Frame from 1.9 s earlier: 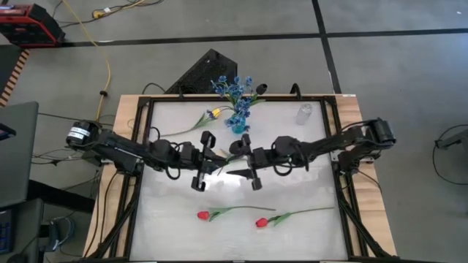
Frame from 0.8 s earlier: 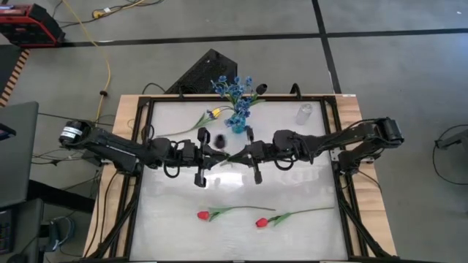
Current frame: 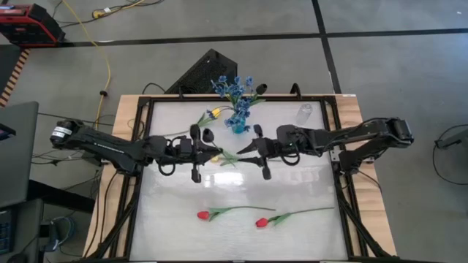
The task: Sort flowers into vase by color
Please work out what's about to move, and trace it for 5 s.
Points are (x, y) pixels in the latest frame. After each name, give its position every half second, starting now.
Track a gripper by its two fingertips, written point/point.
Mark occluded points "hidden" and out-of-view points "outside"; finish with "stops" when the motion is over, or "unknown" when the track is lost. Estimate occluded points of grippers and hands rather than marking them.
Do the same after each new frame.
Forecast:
black tulip: (219, 149) (214, 120) (216, 105) (220, 100) (222, 99) (227, 101) (230, 102) (232, 102) (225, 97) (222, 96) (222, 96)
black tulip: (252, 102) (252, 102) (252, 102) (252, 102) (252, 102) (252, 102) (252, 102) (252, 102) (230, 114) stops
blue flower bunch: (233, 96) (233, 96) (233, 96) (234, 96) (234, 96) (233, 95) (234, 95) (228, 96) (183, 115) (192, 113) (199, 134)
blue flower bunch: (238, 117) (238, 117) (238, 117) (238, 117) (238, 117) (239, 116) (239, 116) (240, 114) (233, 108) stops
teal glass vase: (238, 124) (238, 124) (238, 124) (238, 124) (238, 124) (238, 124) (238, 124) (238, 124) (223, 126) stops
robot's left gripper: (222, 150)/(222, 151) (216, 120)/(216, 120) (221, 105)/(221, 105) (225, 101)/(225, 101) (226, 101)/(226, 101) (232, 105)/(232, 105) (236, 108)/(236, 108) (228, 108)/(231, 113) (203, 99)/(206, 106) (207, 103)/(210, 110) (211, 135)/(208, 142)
robot's right gripper: (239, 159)/(238, 152) (258, 157)/(258, 150) (260, 156)/(260, 150) (260, 155)/(260, 149) (260, 155)/(260, 149) (260, 155)/(260, 149) (260, 155)/(260, 149) (260, 155)/(260, 149) (260, 154)/(259, 148) (259, 153)/(259, 147) (256, 160)/(255, 154)

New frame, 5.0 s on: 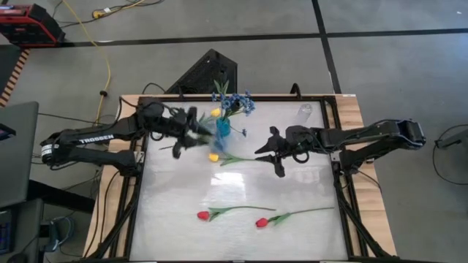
blue flower bunch: (199, 134) (207, 167) (210, 181) (209, 181) (209, 181) (210, 180) (212, 173) (209, 164) (205, 154) (207, 151) (223, 161)
robot's left gripper: (211, 135)/(208, 142) (209, 175)/(205, 182) (210, 182)/(207, 188) (209, 176)/(205, 183) (202, 174)/(197, 180) (199, 171)/(194, 177) (202, 168)/(202, 168) (208, 138)/(208, 138) (198, 114)/(198, 114) (212, 158)/(212, 158) (225, 168)/(225, 168)
robot's right gripper: (256, 160)/(255, 154) (244, 181)/(243, 175) (241, 181)/(240, 175) (241, 181)/(240, 175) (242, 179)/(240, 173) (242, 180)/(241, 174) (245, 182)/(243, 176) (247, 182)/(246, 176) (247, 182)/(245, 176) (233, 174)/(232, 168) (231, 174)/(231, 167)

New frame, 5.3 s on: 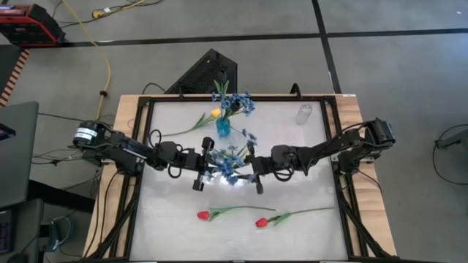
blue flower bunch: (229, 160) (233, 158) (234, 161) (238, 154) (239, 150) (238, 149) (236, 149) (234, 150) (234, 151) (234, 151) (230, 147)
robot's left gripper: (227, 168)/(227, 168) (229, 164)/(229, 164) (233, 166)/(233, 168) (219, 174)/(215, 184) (200, 172)/(196, 180) (215, 165)/(213, 173) (235, 164)/(234, 172) (234, 167)/(232, 175) (232, 162)/(231, 170) (235, 163)/(234, 170) (235, 163)/(235, 164)
robot's right gripper: (232, 177)/(231, 169) (232, 174)/(231, 166) (233, 169)/(233, 168) (243, 164)/(243, 163) (244, 160)/(243, 159) (231, 160)/(231, 159) stops

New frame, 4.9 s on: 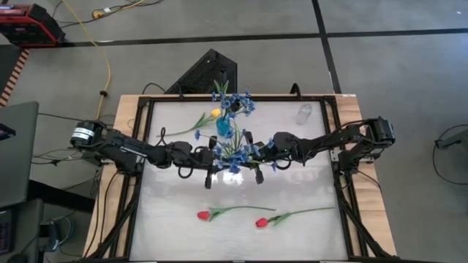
blue flower bunch: (234, 151) (216, 131) (197, 111) (186, 94) (201, 89) (208, 89) (210, 91) (213, 97) (214, 107) stops
robot's left gripper: (235, 163)/(235, 165) (235, 159)/(235, 160) (221, 141)/(221, 141) (203, 114)/(203, 114) (217, 109)/(217, 109) (219, 110)/(219, 110) (220, 112)/(220, 112) (220, 116)/(220, 116) (221, 118)/(223, 121) (217, 119)/(219, 123) (204, 136)/(206, 141)
robot's right gripper: (230, 163)/(230, 162) (231, 165)/(230, 157) (236, 164)/(235, 154) (238, 166)/(236, 156) (239, 170)/(238, 160) (240, 172)/(238, 162) (240, 172)/(238, 162) (240, 172)/(238, 162) (240, 172)/(238, 162) (240, 172)/(238, 162) (243, 172)/(242, 163)

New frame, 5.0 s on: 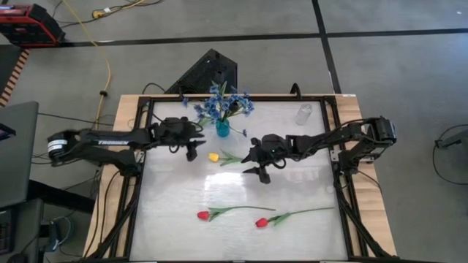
yellow tulip: (235, 159) (235, 159) (235, 159) (236, 159) (237, 159) (240, 157) (257, 145) (296, 98) (312, 78) (308, 75) (305, 80)
robot's left gripper: (204, 136)/(206, 141) (201, 144)/(201, 150) (192, 159)/(191, 164) (193, 178)/(191, 184) stops
robot's right gripper: (243, 172)/(242, 163) (244, 173)/(242, 163) (245, 168)/(244, 159) (245, 165)/(245, 158) (246, 162)/(246, 157) (250, 163)/(250, 163) (262, 149)/(262, 149) (298, 101)/(298, 101) (310, 84)/(310, 84) (307, 82)/(307, 82) (304, 85)/(306, 83)

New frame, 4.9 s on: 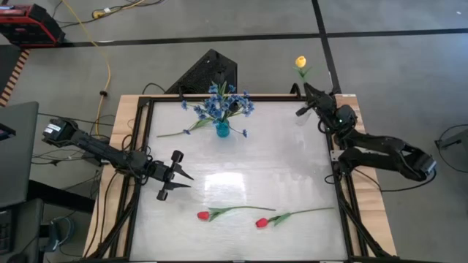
yellow tulip: (303, 78) (312, 85) (309, 87) stops
yellow tulip: (196, 125) (196, 125) (196, 125) (196, 125) (196, 125) (196, 125) (195, 126) (191, 127) (189, 138) (190, 156) (202, 174)
robot's left gripper: (193, 180)/(191, 186) (193, 180)/(191, 186) (193, 180)/(191, 186) (193, 180)/(191, 186) (193, 147)/(195, 151) (187, 134)/(190, 138) (184, 130)/(187, 134) (182, 136)/(182, 137) (179, 147)/(179, 147) (180, 163)/(180, 163) (189, 184)/(189, 184)
robot's right gripper: (303, 84)/(306, 83) (308, 87)/(311, 86) (306, 100)/(308, 99) (284, 132)/(285, 130) (273, 149)/(273, 146) (270, 150)/(270, 147) stops

